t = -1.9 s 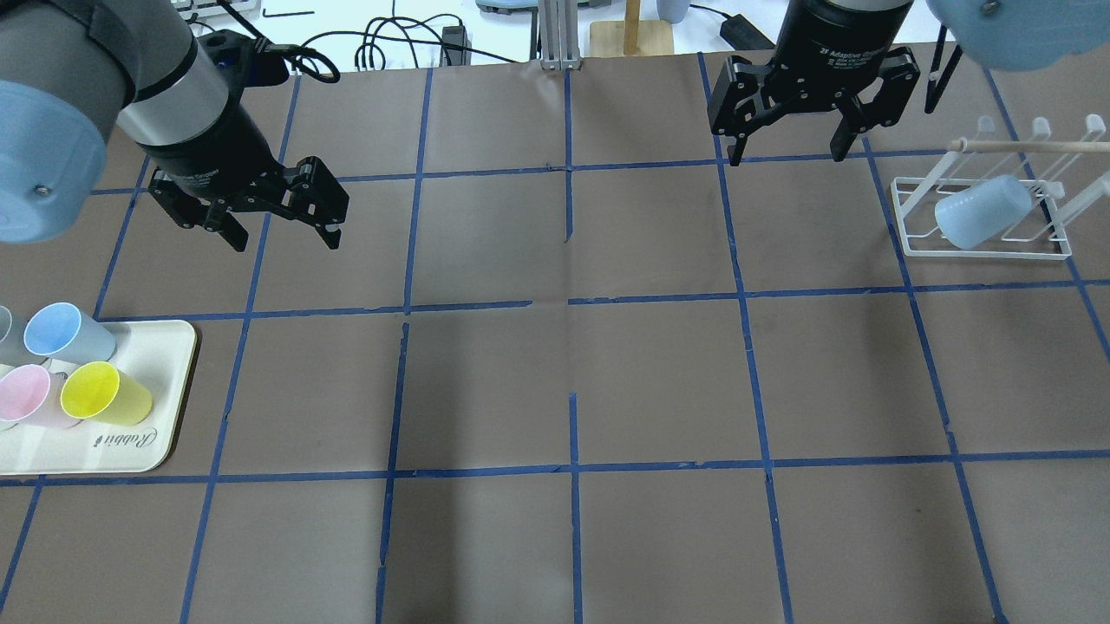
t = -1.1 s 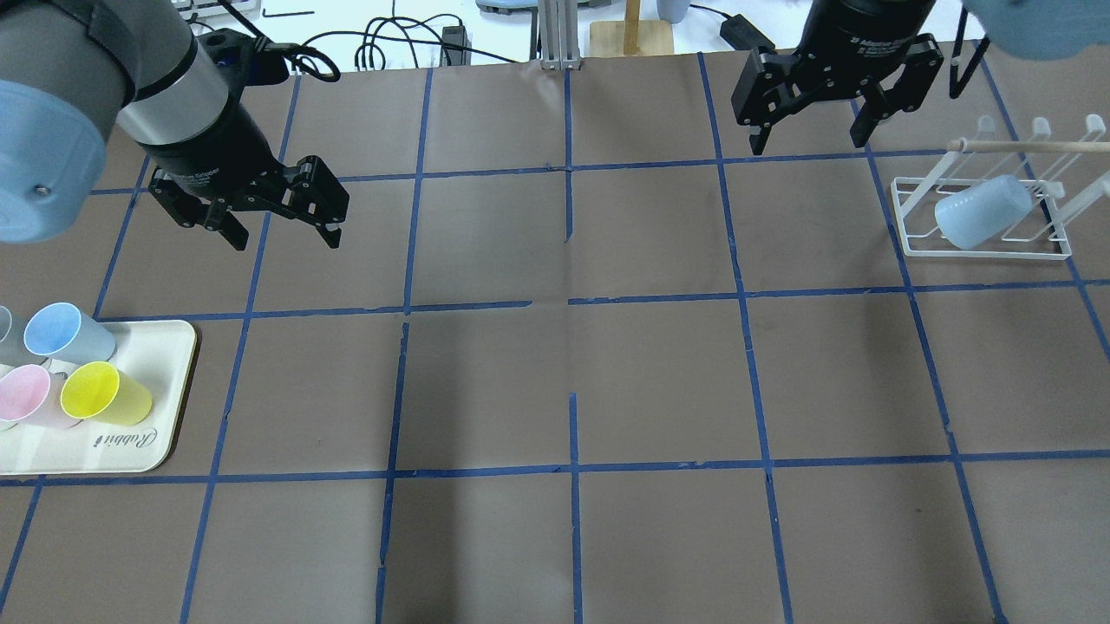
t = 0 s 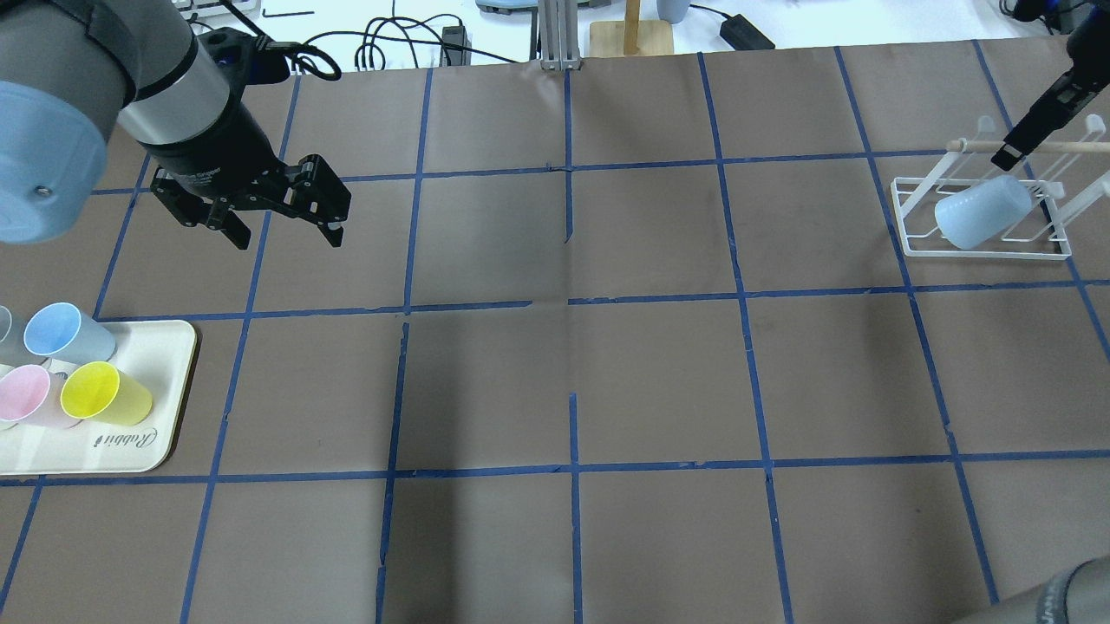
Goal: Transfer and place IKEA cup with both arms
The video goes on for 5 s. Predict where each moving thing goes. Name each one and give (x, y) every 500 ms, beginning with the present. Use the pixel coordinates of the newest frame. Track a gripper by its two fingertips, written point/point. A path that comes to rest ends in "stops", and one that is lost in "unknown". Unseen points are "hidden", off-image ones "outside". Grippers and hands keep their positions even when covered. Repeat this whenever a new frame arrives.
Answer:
robot's left gripper: (250, 242)/(335, 239) (253, 242)/(337, 240) (251, 243)/(335, 241) (251, 246)/(335, 244) (253, 246)/(336, 243) (247, 250)/(333, 247) (250, 265)/(335, 262) (248, 263)/(333, 259) (252, 262)/(337, 258) stops
robot's right gripper: (1006, 160)/(1051, 121) (1015, 202)/(1051, 162) (1003, 202)/(1040, 161) (997, 207)/(1032, 168) (988, 218)/(1024, 179) (985, 214)/(1021, 175) (982, 214)/(1016, 175) (980, 216)/(1013, 179) (982, 213)/(1010, 183) (987, 209)/(1014, 179) (1004, 197)/(1031, 167)

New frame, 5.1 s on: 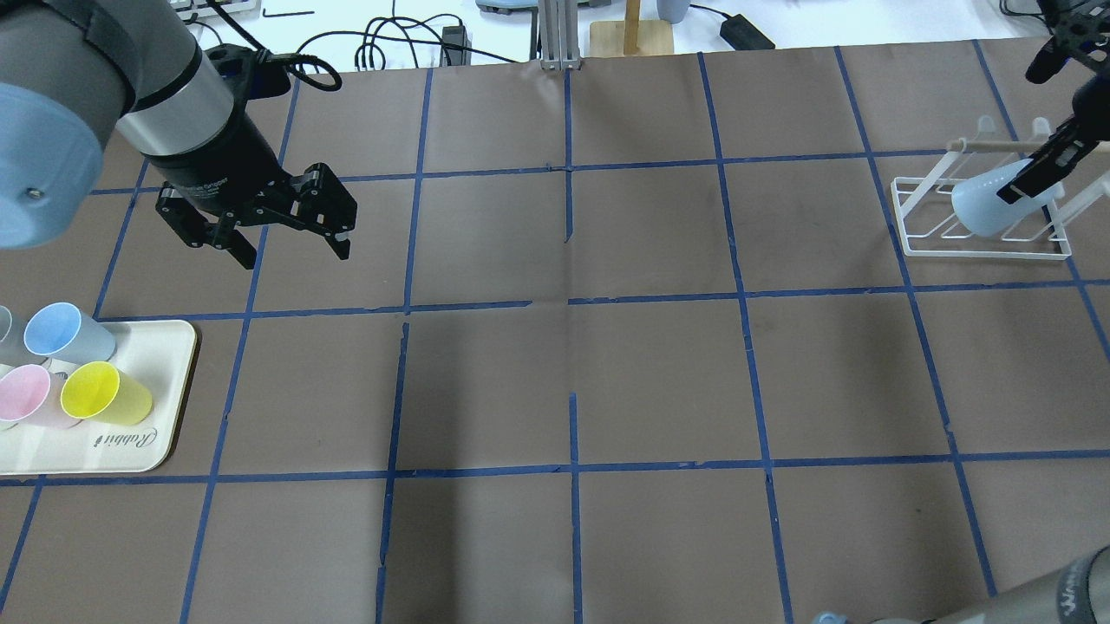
light blue plastic cup: (1002, 199) (1047, 173) (1072, 149) (983, 116) (878, 106) (765, 102) (659, 98) (636, 102) (613, 106) (604, 107) (604, 106)
robot's left gripper: (257, 261)/(342, 253) (261, 262)/(346, 252) (306, 258)/(384, 234) (416, 222)/(473, 155) (445, 141)/(460, 30) (486, 125)/outside (541, 121)/outside (559, 117)/outside (571, 112)/outside (589, 103)/outside (605, 78)/outside
robot's right gripper: (1011, 192)/(1038, 163) (1063, 167)/(1093, 135) (1094, 136)/outside (1009, 104)/(1027, 78) (917, 100)/(913, 75) (782, 88)/(774, 59) (678, 91)/(672, 59) (644, 96)/(639, 63) (639, 100)/(635, 66) stops

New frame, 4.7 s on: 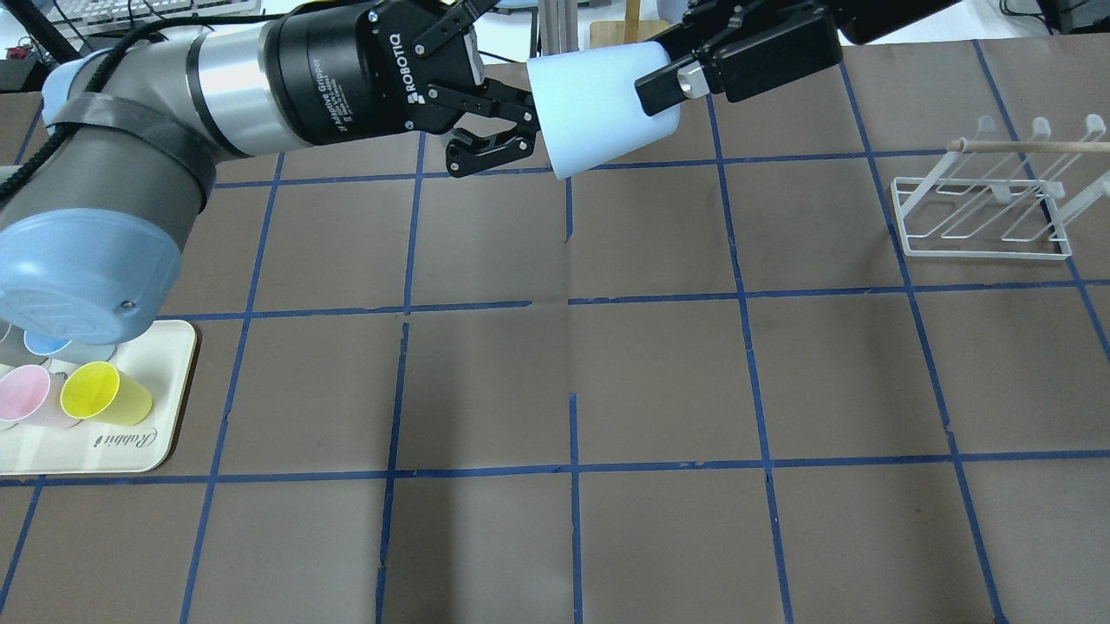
light blue plastic cup: (604, 107) (604, 106) (603, 104) (599, 96) (598, 93) (536, 102) (448, 172) (350, 227) (249, 275) (148, 292) (125, 298)
robot's left gripper: (599, 92)/outside (606, 75)/outside (607, 73)/(599, 0) (608, 57)/(604, 20) (600, 46)/(597, 24) (533, 54)/(532, 50) (462, 139)/(462, 136) (387, 211)/(388, 209) (272, 265)/(274, 265) (176, 291)/(178, 292) (150, 302)/(152, 303)
robot's right gripper: (634, 101)/(631, 67) (633, 97)/(631, 65) (633, 91)/(634, 61) (643, 85)/(644, 46) (655, 59)/(662, 29) (720, 138)/(741, 118) (788, 173)/(838, 156) (806, 152)/(886, 145) (770, 195)/(858, 189) (772, 208)/(863, 206) (771, 205)/(864, 205)

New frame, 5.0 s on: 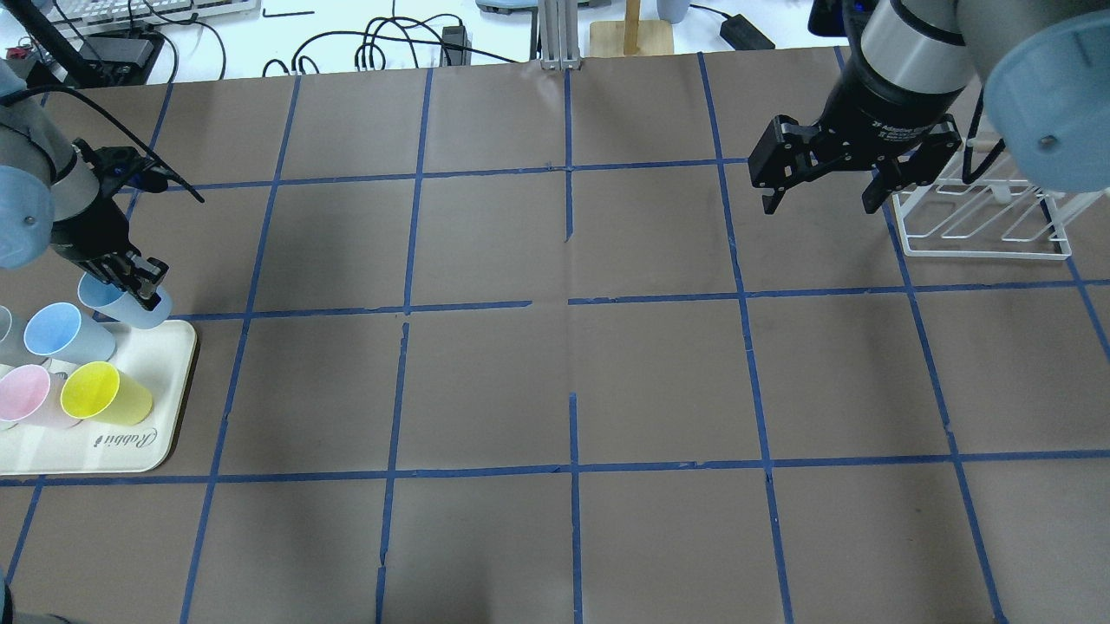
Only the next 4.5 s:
light blue plastic cup: (125, 298) (118, 312) (112, 325) (121, 333) stops
robot's left gripper: (150, 302)/(152, 303) (134, 316)/(136, 317) (133, 329)/(134, 330) (140, 338)/(144, 339) (121, 333)/(163, 351) (108, 285)/(161, 299) (147, 207)/(217, 218) (228, 219)/(311, 228) (256, 259)/(340, 269) (244, 262)/(330, 271)

